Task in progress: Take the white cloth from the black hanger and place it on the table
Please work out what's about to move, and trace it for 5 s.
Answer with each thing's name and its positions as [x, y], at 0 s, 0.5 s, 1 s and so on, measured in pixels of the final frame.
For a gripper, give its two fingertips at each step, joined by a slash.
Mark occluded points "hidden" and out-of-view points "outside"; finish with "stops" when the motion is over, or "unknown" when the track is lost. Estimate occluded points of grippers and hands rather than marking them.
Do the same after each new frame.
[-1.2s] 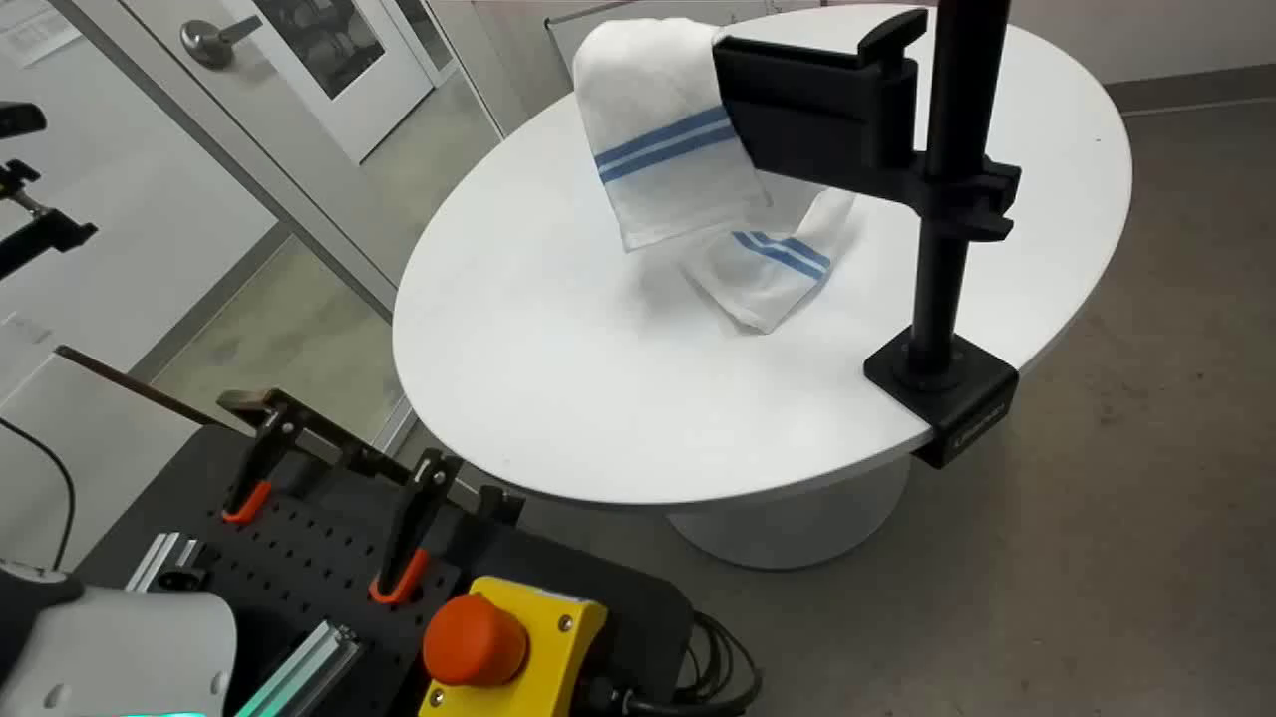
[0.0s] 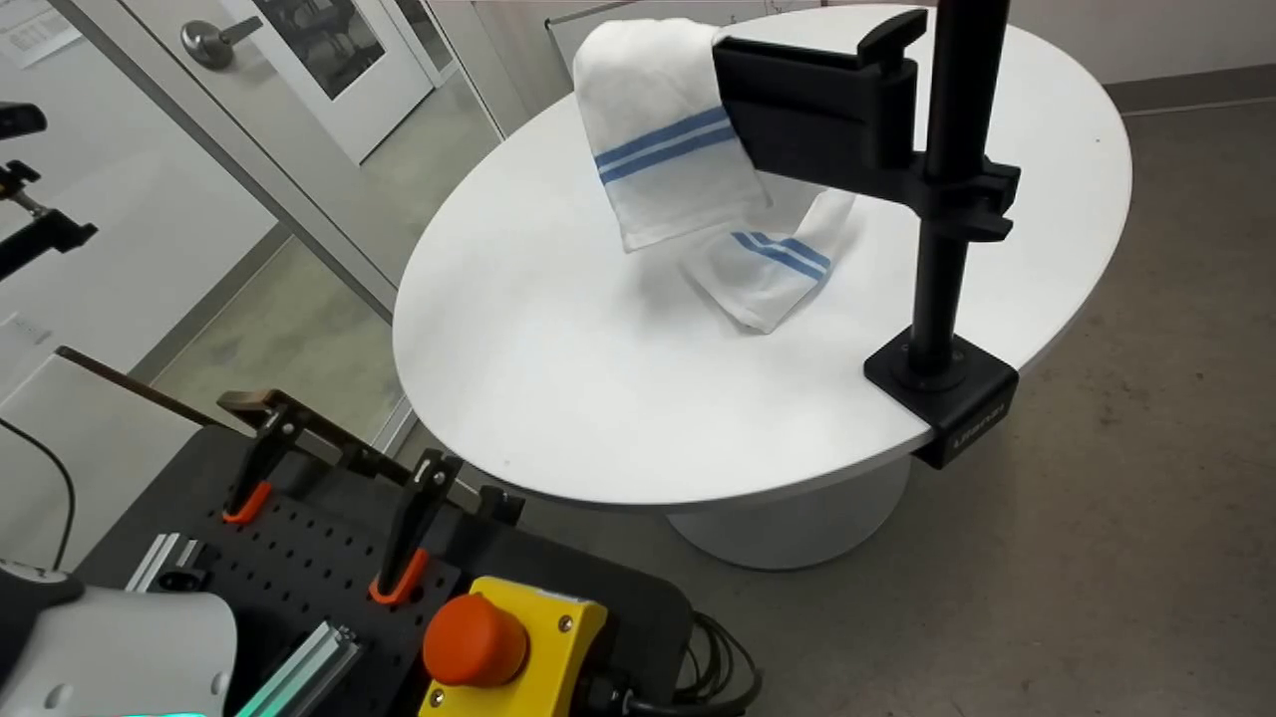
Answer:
white cloth with blue stripes: [706, 167] [706, 167] [706, 167] [706, 167] [706, 167] [706, 167] [707, 166] [704, 162] [699, 155] [693, 133] [651, 78]
black robot gripper: outside outside outside outside outside [595, 29]/[659, 27] [604, 34]/[661, 36] [615, 27]/[642, 31] [619, 16]/[627, 18] outside outside

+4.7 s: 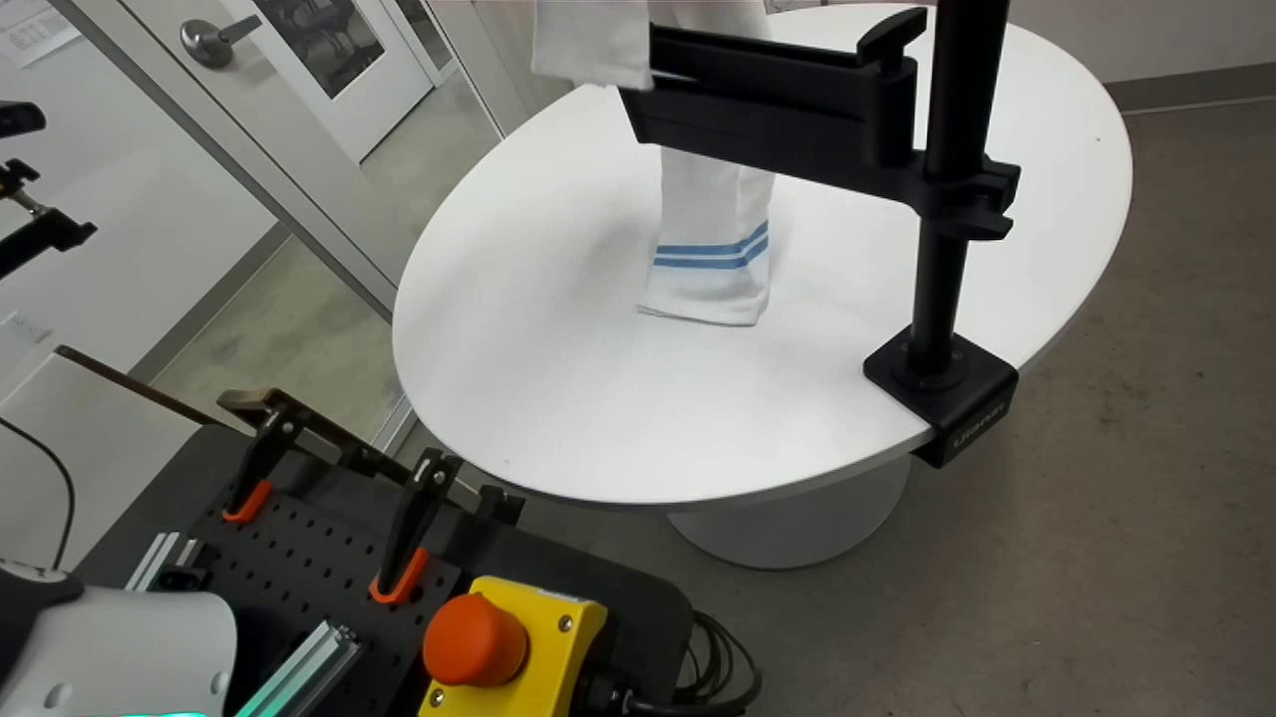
white cloth with blue stripes: [688, 116] [619, 45] [490, 66] [357, 95] [223, 123] [298, 158] [373, 193] [445, 226] [473, 241] [478, 268] [483, 300]
black robot gripper: outside outside outside outside outside outside outside [326, 66]/[336, 64] [376, 99]/[387, 97] [387, 155]/[399, 152] [373, 179]/[396, 180]

